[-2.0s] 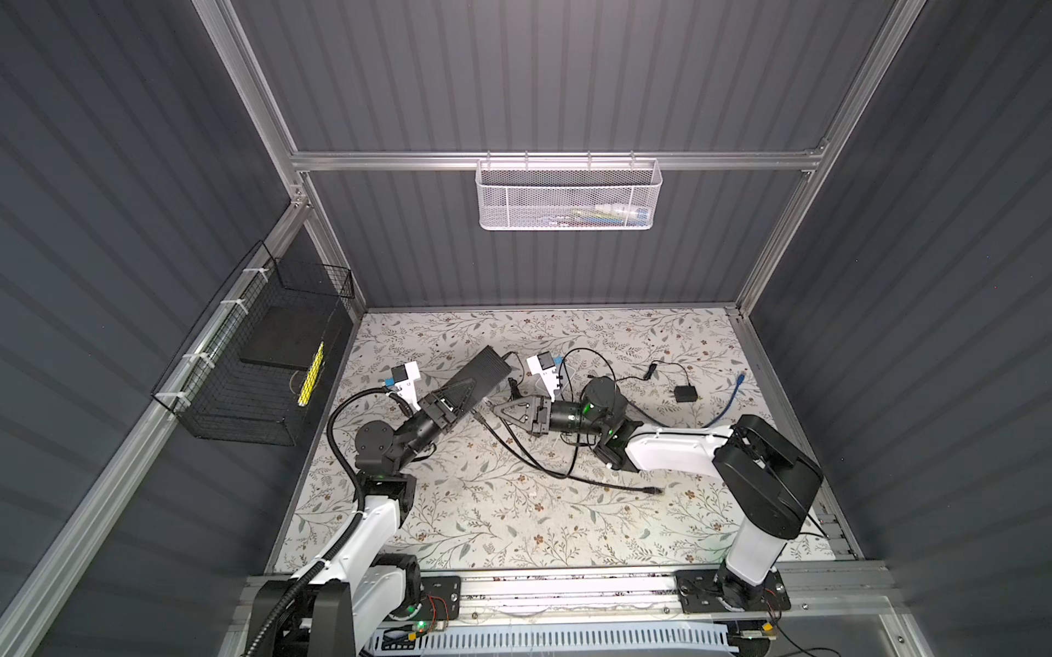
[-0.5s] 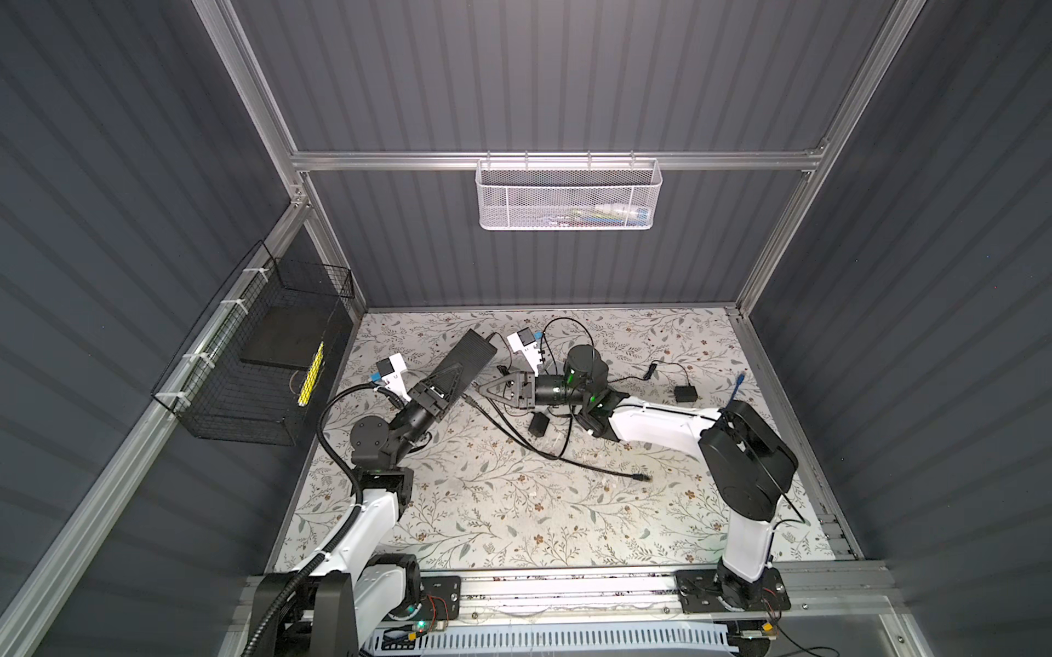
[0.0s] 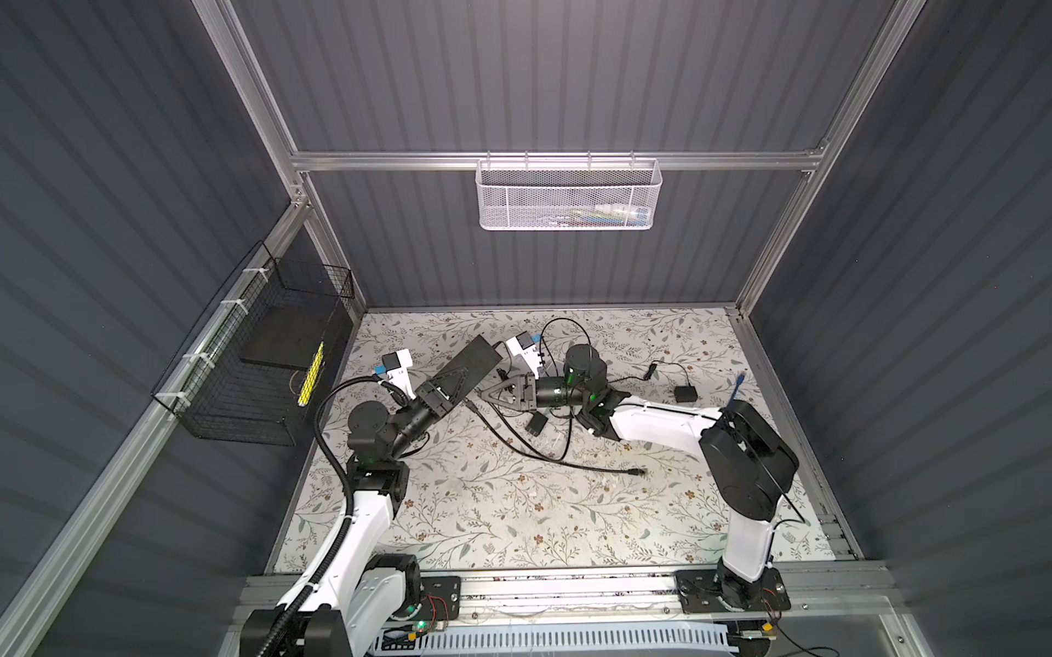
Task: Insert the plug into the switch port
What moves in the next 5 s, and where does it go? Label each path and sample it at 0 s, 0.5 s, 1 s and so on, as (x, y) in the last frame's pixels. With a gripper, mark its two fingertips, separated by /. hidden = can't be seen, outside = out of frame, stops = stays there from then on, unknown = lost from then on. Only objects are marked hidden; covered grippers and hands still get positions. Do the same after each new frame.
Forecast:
black network switch: (462, 373) (464, 365) (470, 373) (473, 401) (434, 409) (414, 406) (414, 409) stops
black ethernet cable: (546, 453) (552, 448) (551, 458) (554, 486) (524, 481) (506, 473) stops
black ethernet cable: (536, 432) (537, 424) (536, 434) (542, 458) (523, 453) (508, 450) stops
robot's left gripper: (467, 374)/(470, 372) (470, 368)/(468, 365) (474, 376)/(476, 373) (468, 405)/(473, 400) (431, 411)/(435, 405) (410, 410)/(414, 403) (404, 419)/(411, 406) (393, 420)/(407, 394) (369, 444)/(389, 411) (376, 464)/(403, 430) (401, 440)/(434, 415)
robot's right gripper: (481, 395)/(482, 395) (483, 385)/(483, 385) (487, 386)/(489, 386) (534, 411)/(542, 409) (570, 379)/(586, 377) (581, 398)/(600, 396) (581, 395)/(600, 394) (583, 400)/(602, 397) (597, 395)/(618, 393) (611, 377)/(633, 377) (581, 370)/(604, 372)

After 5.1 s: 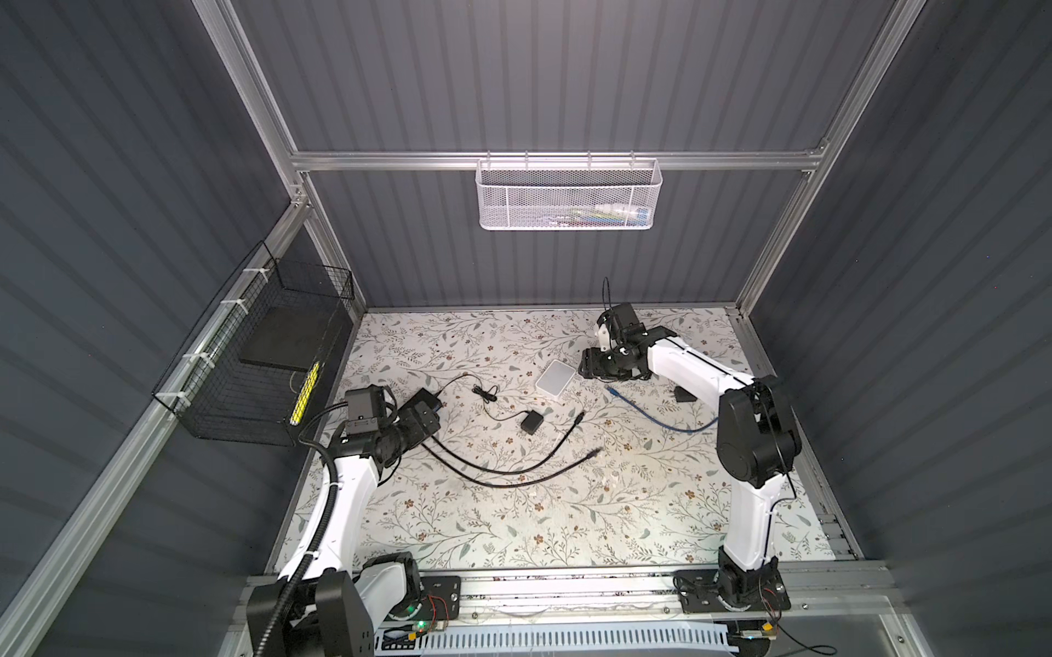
small white network switch: (557, 378) (557, 378) (557, 378) (557, 378) (557, 378) (558, 377) (570, 376) (590, 394) (595, 407) stops
robot's left gripper: (403, 442)/(436, 417) (455, 437)/(493, 427) (516, 395)/(552, 403) (531, 378)/(565, 390) (538, 379)/(568, 390) (543, 382)/(565, 391) (548, 367)/(570, 384) (564, 406)/(584, 430) (571, 406)/(591, 431) stops
robot's right gripper: (579, 372)/(602, 373) (572, 372)/(597, 374) (573, 360)/(598, 365) (610, 376)/(634, 386) (614, 377)/(636, 387) (622, 386)/(644, 396) (633, 381)/(654, 390) (626, 389)/(639, 401) (607, 398)/(619, 410) (599, 400)/(608, 408) (599, 402)/(602, 405)

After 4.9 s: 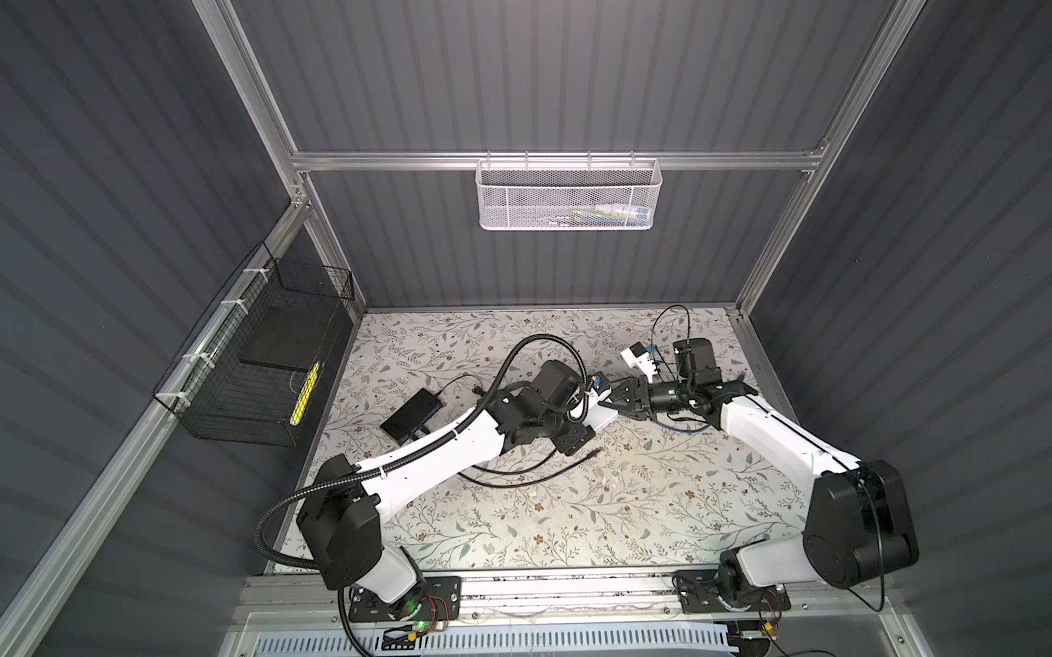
small white network switch: (598, 412) (605, 394) (611, 354) (608, 342) (598, 339) (589, 340) (582, 337) (579, 334) (572, 337) (535, 358) (512, 379)
robot's left gripper: (573, 409)/(592, 436) (542, 376)/(579, 398) (554, 376)/(583, 370) (569, 359)/(587, 352) (576, 359)/(592, 351) (580, 342)/(594, 336) (583, 337)/(593, 332) (584, 337)/(589, 333) (582, 337)/(586, 334) (534, 358)/(540, 355) (513, 387)/(520, 384)
robot's right gripper: (598, 403)/(601, 406) (620, 385)/(622, 388) (631, 351)/(631, 354) (626, 345)/(627, 348) (613, 343)/(613, 346) (606, 344)/(605, 347) (600, 342)/(598, 344) (596, 340)/(595, 342) (595, 343)/(595, 347) (624, 366)/(643, 371) (635, 364)/(654, 369)

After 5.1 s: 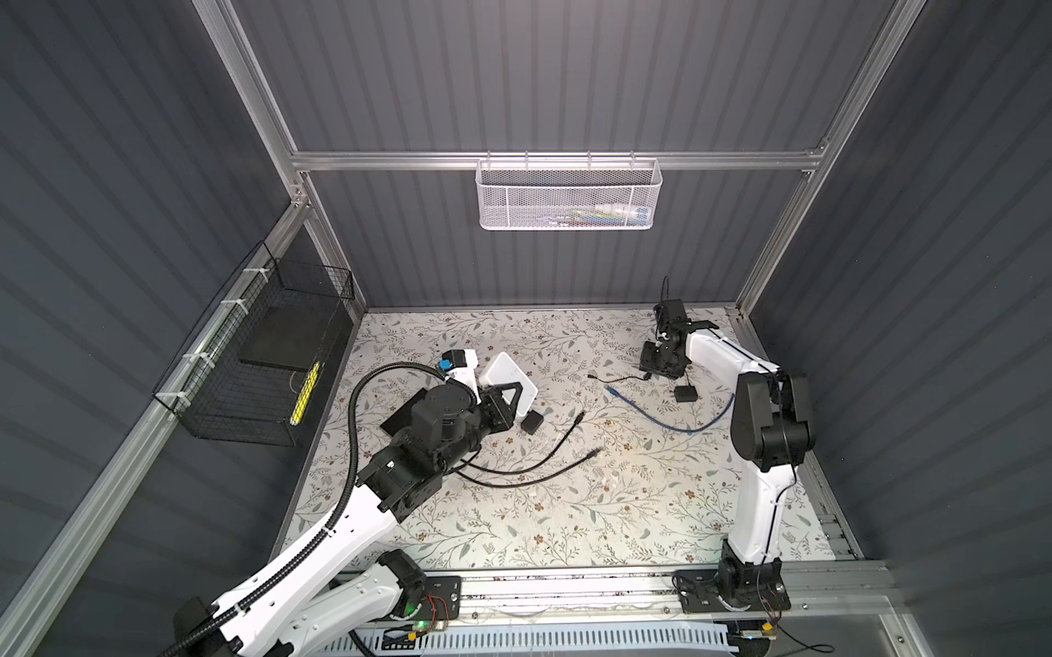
small white network switch: (508, 383) (506, 389) (496, 394) (482, 400) (476, 402) (481, 402) (486, 402) (488, 402) stops
black power adapter with barrel plug cord: (661, 379) (661, 379) (661, 379) (661, 379) (662, 377) (668, 384) (677, 397) stops
robot's left gripper: (512, 389)/(520, 387) (512, 395)/(520, 393) (502, 399)/(510, 397) (487, 405)/(495, 403) (482, 407)/(490, 405) (489, 407)/(497, 405) (492, 406)/(499, 404) (492, 407)/(500, 405) (493, 406)/(501, 404) (496, 409)/(503, 407) (502, 409)/(510, 408)
robot's right gripper: (641, 368)/(659, 373) (643, 367)/(658, 372) (642, 369)/(655, 373) (648, 372)/(650, 373) (650, 346)/(652, 348) (660, 384)/(662, 385) (669, 396)/(670, 398) (670, 399)/(682, 408) (664, 392)/(680, 401) (626, 401)/(642, 396) (622, 406)/(634, 398)

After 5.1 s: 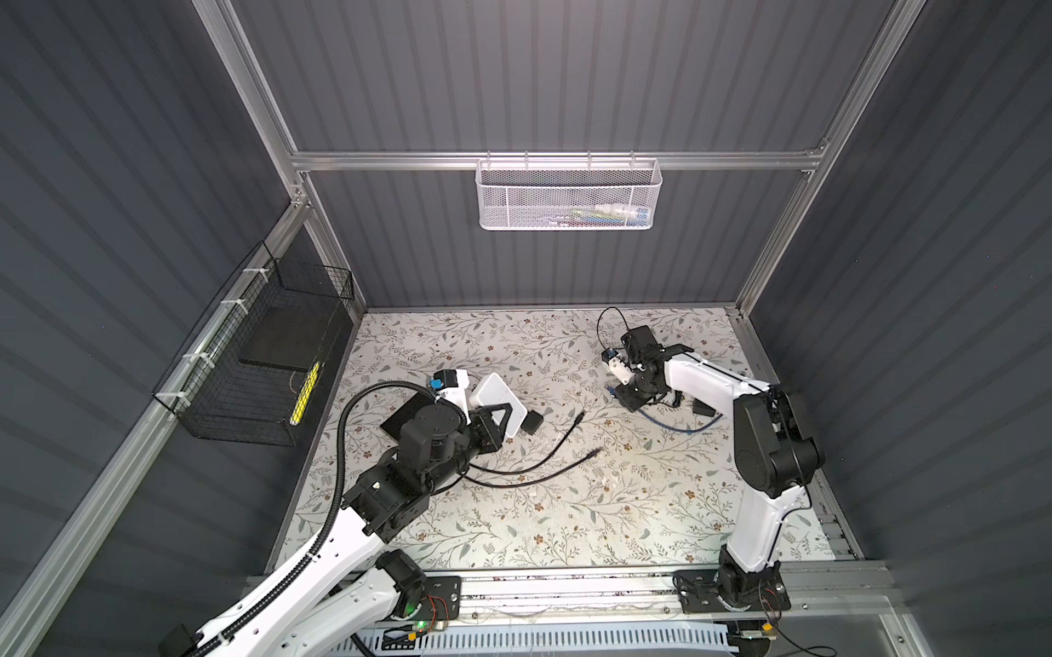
small white network switch: (496, 406) (496, 406) (496, 406) (496, 406) (496, 406) (503, 401) (534, 385) (553, 376) (560, 373) stops
black power adapter with barrel plug cord: (681, 401) (681, 401) (681, 401) (681, 401) (681, 401) (677, 398) (661, 415) stops
robot's left gripper: (502, 409)/(510, 408) (502, 410)/(510, 408) (501, 410)/(509, 408) (500, 410)/(508, 408) (500, 410)/(508, 408) (506, 407)/(514, 405) (539, 391)/(546, 389) (558, 380)/(565, 377) (565, 377)/(571, 375) stops
robot's right gripper: (622, 405)/(633, 396) (618, 408)/(628, 398) (617, 404)/(625, 397) (618, 403)/(624, 397) (619, 401)/(621, 399) (620, 382)/(622, 381) (593, 407)/(595, 406) (591, 423)/(593, 421) (585, 417)/(587, 416) stops

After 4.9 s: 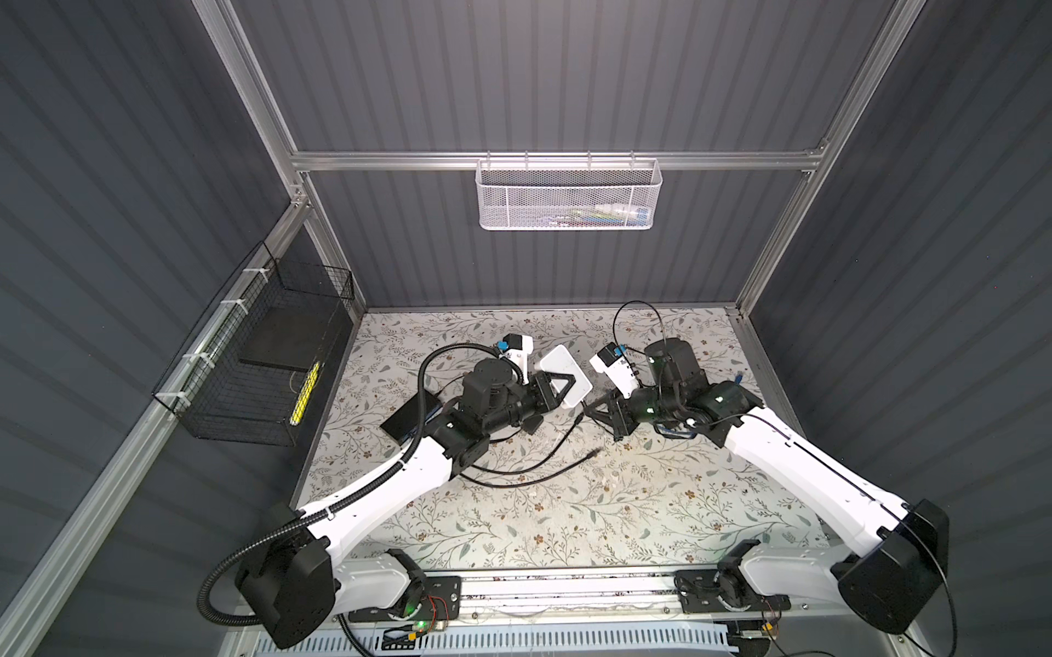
small white network switch: (562, 374) (563, 374) (565, 373) (565, 370) (565, 368) (564, 369) (552, 373) (536, 384) (545, 408) (555, 420) (566, 411)
robot's left gripper: (568, 382)/(574, 379) (568, 383)/(574, 381) (569, 381)/(575, 378) (570, 379)/(576, 377) (572, 376)/(578, 374) (572, 378)/(578, 376) (564, 380)/(570, 377) (528, 382)/(534, 378) (522, 442)/(528, 437) (570, 409)/(576, 404) (582, 404)/(587, 399)
robot's right gripper: (586, 412)/(588, 411) (586, 412)/(588, 410) (589, 406)/(590, 405) (589, 403)/(591, 402) (589, 399)/(590, 397) (588, 397)/(590, 396) (583, 399)/(584, 397) (591, 411)/(602, 398) (596, 422)/(614, 412) (608, 410)/(631, 404) (604, 407)/(627, 402)

